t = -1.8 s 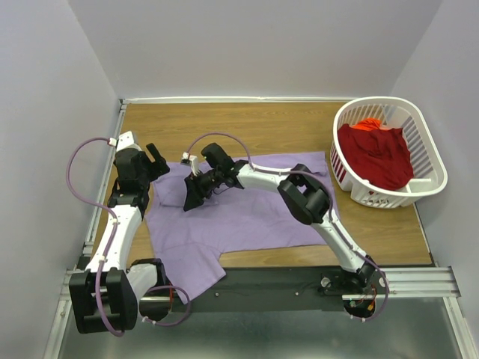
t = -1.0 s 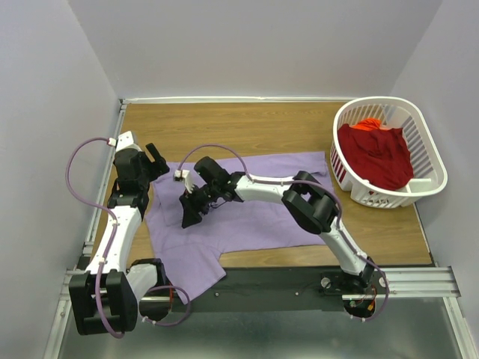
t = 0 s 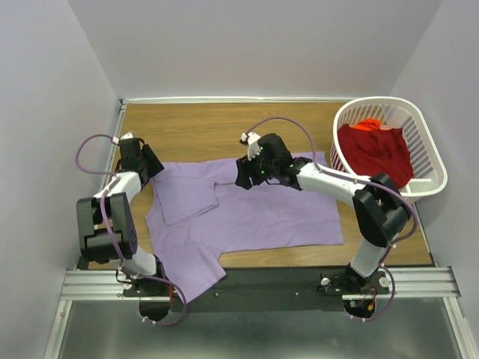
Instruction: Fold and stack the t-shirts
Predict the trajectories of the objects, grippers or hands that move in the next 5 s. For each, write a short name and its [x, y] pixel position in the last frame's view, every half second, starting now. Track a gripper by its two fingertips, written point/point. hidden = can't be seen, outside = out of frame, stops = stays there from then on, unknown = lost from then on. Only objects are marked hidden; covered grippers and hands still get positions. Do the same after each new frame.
purple t-shirt: [236, 212] [234, 211] [222, 206] [211, 200] [211, 200] [211, 200] [213, 200] [213, 200] [213, 200] [215, 199] [218, 198]
robot's left gripper: [146, 173]/[160, 166] [154, 168]/[158, 166] [134, 157]/[134, 157] [120, 148]/[133, 142] [141, 151]/[156, 145] [148, 178]/[163, 173] [145, 180]/[160, 176] stops
robot's right gripper: [236, 183]/[246, 176] [248, 176]/[259, 170] [255, 172]/[266, 165] [275, 153]/[287, 148] [287, 152]/[295, 149] [293, 158]/[299, 156] [293, 152]/[300, 150] [298, 145]/[304, 145] [293, 150]/[298, 150] [298, 146]/[298, 146] [300, 144]/[303, 144]

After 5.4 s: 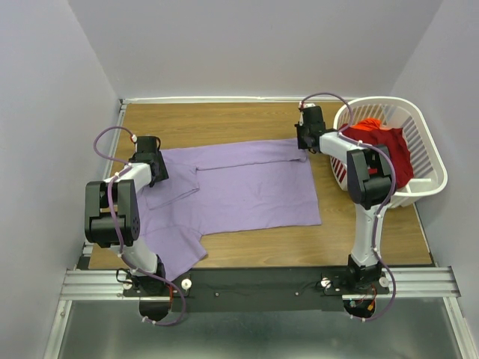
purple t-shirt: [218, 198] [218, 198] [218, 198] [221, 198] [221, 198] [223, 196] [229, 189] [231, 186] [231, 185] [231, 185] [230, 180]
robot's left gripper: [145, 182]/[160, 177] [145, 182]/[160, 178] [145, 182]/[160, 178] [146, 182]/[162, 178] [135, 152]/[149, 145] [144, 159]/[155, 152] [144, 147]/[154, 141] [136, 129]/[148, 122] [153, 163]/[165, 157] [164, 167]/[176, 162] [166, 150]/[177, 145]
robot's right gripper: [303, 143]/[303, 143] [301, 142]/[306, 141] [297, 152]/[299, 152] [306, 156]/[309, 156] [296, 136]/[303, 136] [294, 143]/[300, 143] [300, 132]/[306, 132] [295, 123]/[304, 124] [291, 146]/[300, 146] [286, 149]/[295, 149] [284, 141]/[293, 142]

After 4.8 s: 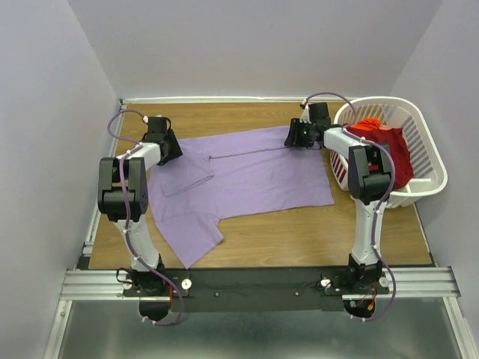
purple t-shirt: [231, 184] [229, 174] [228, 171] [228, 171] [228, 171] [228, 171] [228, 171] [228, 171] [225, 173] [221, 175] [219, 176]
robot's left gripper: [166, 159]/[177, 154] [164, 142]/[175, 138] [147, 149]/[162, 142] [137, 190]/[149, 184] [142, 195]/[152, 190] [142, 193]/[151, 188] [146, 198]/[153, 194] [151, 195]/[151, 195] [148, 198]/[148, 198] [140, 195]/[140, 195] [138, 193]/[138, 193]
robot's right gripper: [285, 144]/[293, 145] [285, 140]/[293, 141] [289, 146]/[299, 147] [283, 171]/[295, 170] [286, 169]/[297, 168] [286, 169]/[297, 167] [286, 168]/[298, 166] [288, 170]/[300, 168] [305, 186]/[318, 186] [308, 190]/[321, 191] [306, 197]/[319, 198]

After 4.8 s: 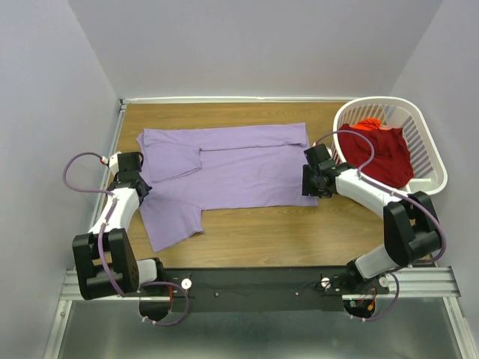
purple t-shirt: [219, 176] [219, 176] [219, 176] [219, 176] [219, 169] [219, 164] stops
robot's left gripper: [138, 194]/[138, 194] [138, 193]/[138, 193] [138, 193]/[138, 193] [138, 190]/[138, 190] [138, 182]/[138, 182] [140, 176]/[140, 176] [140, 172]/[140, 172] [139, 172]/[139, 172] [141, 169]/[141, 169] [130, 169]/[143, 161] [149, 185]/[164, 178]
robot's right gripper: [306, 193]/[319, 194] [307, 200]/[319, 201] [311, 201]/[312, 201] [312, 194]/[312, 194] [311, 176]/[311, 176] [311, 167]/[311, 167] [310, 164]/[310, 164] [312, 164]/[312, 164] [310, 165]/[310, 165] [305, 163]/[313, 163] [303, 150]/[321, 150]

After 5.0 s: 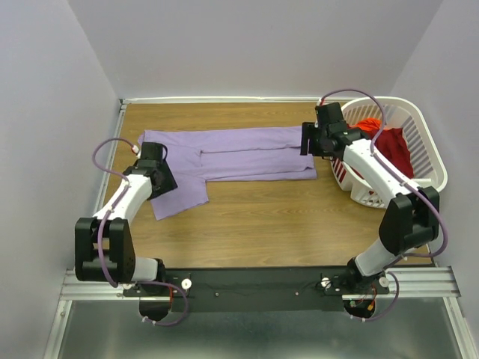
robot's left gripper: [157, 194]/[171, 188] [170, 203]/[177, 200] [171, 195]/[171, 195] [173, 153]/[173, 153] [176, 138]/[176, 138] [177, 138]/[177, 138] [173, 135]/[173, 135] [172, 134]/[172, 134] [159, 138]/[171, 131] [153, 170]/[156, 167] [146, 183]/[148, 181]
robot's right gripper: [303, 151]/[321, 152] [301, 160]/[319, 160] [301, 160]/[319, 160] [299, 162]/[317, 162] [295, 165]/[312, 165] [291, 168]/[307, 167] [281, 170]/[301, 168] [271, 169]/[290, 167] [276, 168]/[295, 165] [277, 170]/[298, 168] [287, 183]/[308, 182]

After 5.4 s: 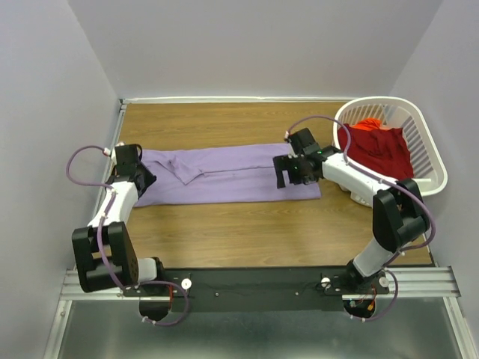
robot's left gripper: [146, 184]/[151, 180] [163, 170]/[167, 167] [160, 169]/[164, 166] [159, 169]/[163, 166] [159, 169]/[163, 166] [159, 169]/[163, 166] [162, 172]/[167, 169] [166, 173]/[172, 169] [167, 171]/[172, 167] [170, 169]/[174, 165] [171, 169]/[175, 166]
robot's right gripper: [279, 185]/[301, 181] [219, 164]/[230, 157] [186, 178]/[191, 171] [182, 186]/[186, 179] [184, 182]/[185, 181] [185, 179]/[186, 178] [190, 173]/[190, 173] [193, 167]/[193, 167] stops

